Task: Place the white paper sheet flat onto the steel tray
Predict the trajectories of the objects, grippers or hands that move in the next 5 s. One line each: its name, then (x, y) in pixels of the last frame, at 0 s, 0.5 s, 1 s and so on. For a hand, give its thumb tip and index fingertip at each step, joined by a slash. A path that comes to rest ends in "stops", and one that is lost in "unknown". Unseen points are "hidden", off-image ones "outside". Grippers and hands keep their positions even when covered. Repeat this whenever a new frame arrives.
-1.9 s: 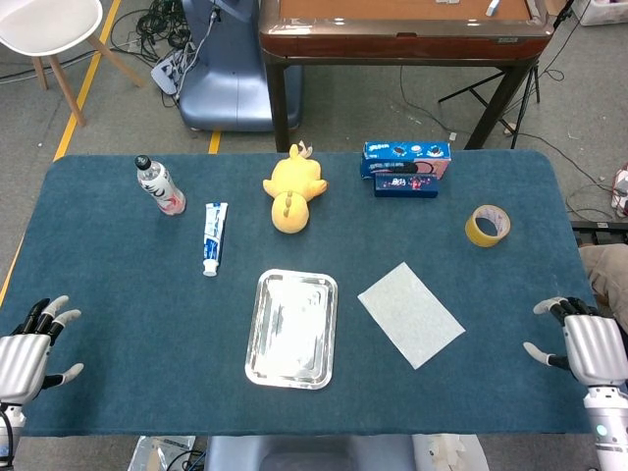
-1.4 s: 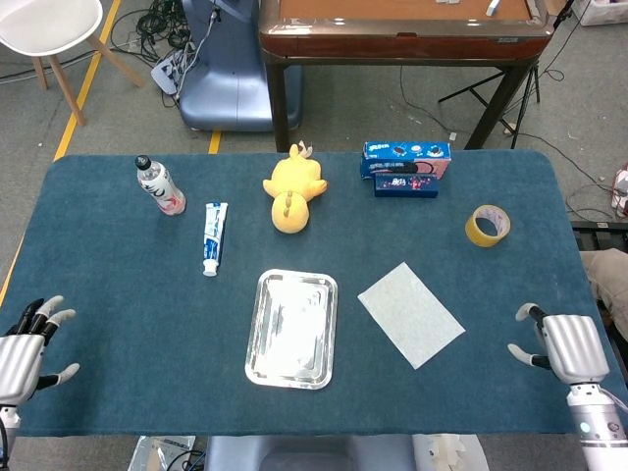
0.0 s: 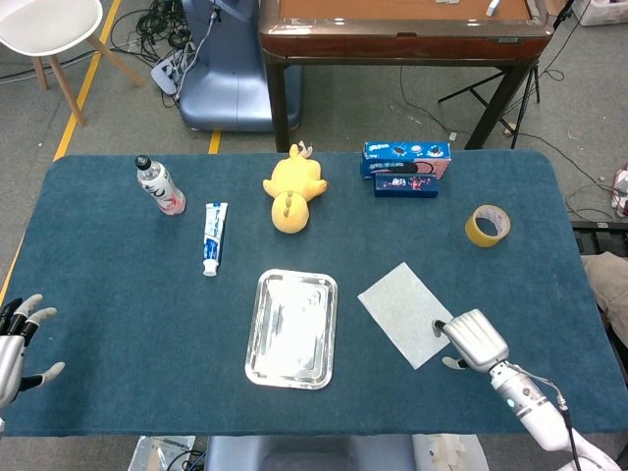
white paper sheet: (410, 315) (410, 315) (410, 315) (410, 315) (409, 312) (407, 306) (405, 303) (400, 296) (387, 283) (365, 271) (335, 269)
left robot hand: (64, 365)/(56, 311) (57, 363)/(47, 310) (54, 363)/(44, 309) (53, 363)/(42, 309) (52, 363)/(41, 309) (52, 363)/(41, 309) (52, 363)/(41, 309) (51, 363)/(39, 309) stops
right robot hand: (444, 360)/(438, 335) (432, 364)/(423, 340) (429, 366)/(420, 342) (427, 364)/(418, 340) (423, 359)/(416, 337) (417, 348)/(414, 334) (413, 335)/(412, 329) (407, 318)/(407, 312) (390, 296)/(389, 289) (364, 277)/(363, 271) (333, 274)/(331, 267)

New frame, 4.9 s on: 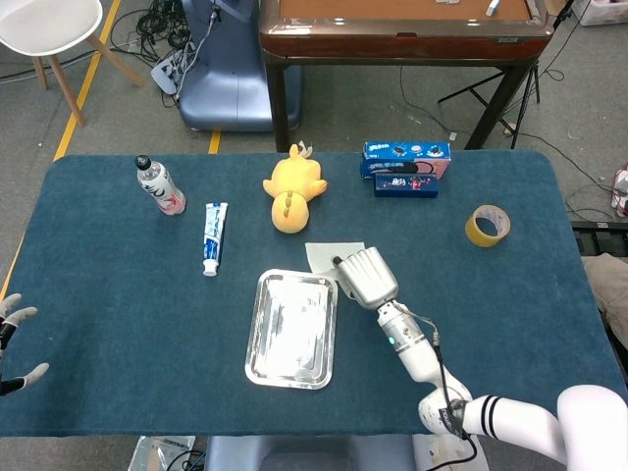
white paper sheet: (341, 269) (313, 272) (302, 281) (296, 290) (290, 299) (288, 308) (285, 317) (287, 326) stops
right robot hand: (339, 273)/(337, 266) (313, 277)/(311, 270) (302, 286)/(300, 278) (298, 298)/(295, 290) (294, 308)/(293, 301) (290, 318)/(289, 310) (286, 329)/(283, 318) (281, 352)/(271, 312) (291, 328)/(286, 303) (303, 305)/(296, 296) (306, 304)/(297, 293)

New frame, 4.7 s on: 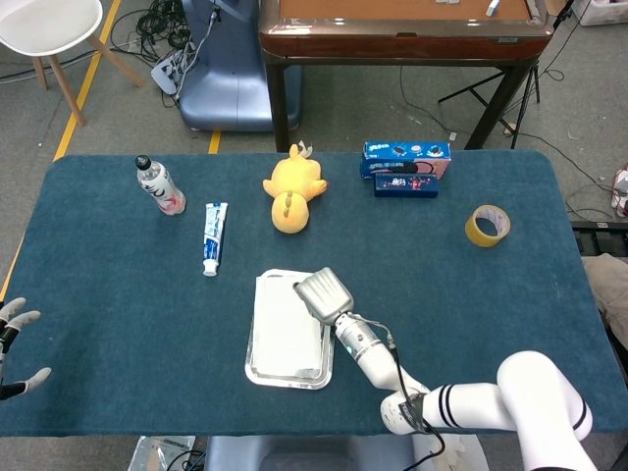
right robot hand: (306, 303)/(297, 292) (306, 304)/(297, 293) (306, 306)/(297, 295) (309, 310)/(300, 299) (312, 313)/(303, 302) (313, 316)/(304, 303) (312, 316)/(303, 302) (306, 314)/(296, 300) (298, 316)/(287, 303) (296, 321)/(284, 308) (300, 322)/(288, 309)

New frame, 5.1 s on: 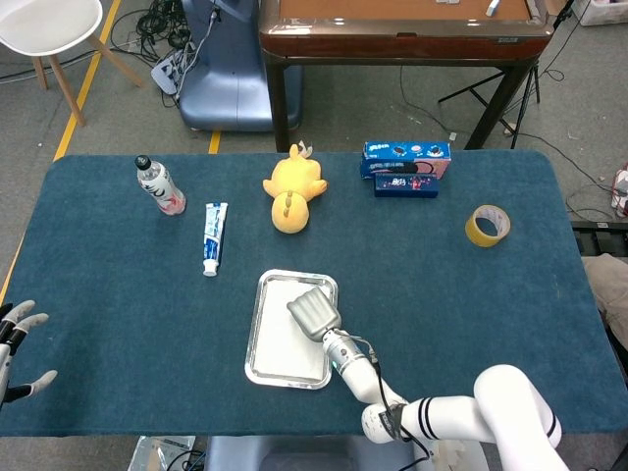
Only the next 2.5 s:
left robot hand: (56, 373)/(47, 317) (57, 373)/(49, 317) (58, 372)/(50, 316) (57, 371)/(49, 316) (67, 375)/(61, 320) (74, 377)/(71, 323)
right robot hand: (301, 322)/(289, 309) (302, 317)/(290, 303) (327, 313)/(314, 289) (370, 313)/(353, 276) (444, 321)/(437, 283) (504, 343)/(510, 311)

